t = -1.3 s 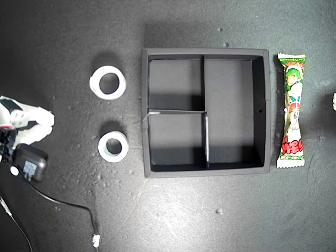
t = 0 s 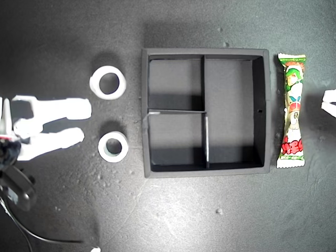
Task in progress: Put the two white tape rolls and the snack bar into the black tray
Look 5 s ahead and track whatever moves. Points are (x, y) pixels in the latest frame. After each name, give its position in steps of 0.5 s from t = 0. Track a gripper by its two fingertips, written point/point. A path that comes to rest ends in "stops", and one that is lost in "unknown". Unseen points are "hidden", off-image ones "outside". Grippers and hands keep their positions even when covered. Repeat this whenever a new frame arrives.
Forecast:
larger white tape roll: (108, 82) (108, 82) (108, 81) (123, 80) (147, 82) (171, 84) (178, 81) (179, 80) (179, 78) stops
colourful wrapped snack bar: (292, 111) (292, 111) (292, 111) (292, 111) (292, 110) (292, 110) (297, 109) (282, 100) (268, 92) (253, 83) (251, 89)
robot's left gripper: (85, 133)/(90, 118) (95, 113)/(103, 100) (98, 98)/(105, 86) (105, 90)/(105, 89) (145, 88)/(146, 87) (159, 96)/(161, 94) (166, 97)/(171, 92) (153, 96)/(163, 85) (118, 151)/(127, 137) (92, 150)/(99, 138) (106, 154)/(113, 143)
robot's right gripper: (320, 104)/(321, 103) (311, 102)/(311, 102) (319, 141)/(323, 135) (299, 142)/(290, 137) (302, 120)/(292, 112) (295, 114)/(285, 105) (294, 113)/(293, 112) (310, 112)/(309, 110) (278, 81)/(277, 79) (245, 85)/(244, 84) (240, 94)/(238, 93)

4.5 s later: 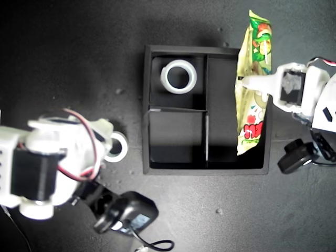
smaller white tape roll: (113, 146) (113, 146) (113, 146) (111, 146) (118, 146) (139, 146) (160, 146) hidden hidden hidden (179, 146)
colourful wrapped snack bar: (253, 83) (251, 89) (234, 95) (219, 100) stops
robot's left gripper: (92, 150)/(99, 138) (106, 154)/(113, 143) (106, 171)/(112, 161) (105, 167)/(111, 157) (104, 156)/(105, 153) (130, 153)/(132, 151) (151, 157)/(153, 155) (159, 158)/(161, 156) (170, 159)/(172, 156) (154, 155)/(159, 149) (64, 122)/(64, 121)
robot's right gripper: (245, 85)/(244, 84) (240, 94)/(238, 93) (240, 94)/(235, 93) (244, 100)/(235, 98) (257, 110)/(257, 109) (303, 105)/(303, 105) (302, 109)/(302, 109) (303, 109)/(303, 109) (304, 109)/(304, 109) (312, 114)/(311, 114) (328, 119)/(328, 119)

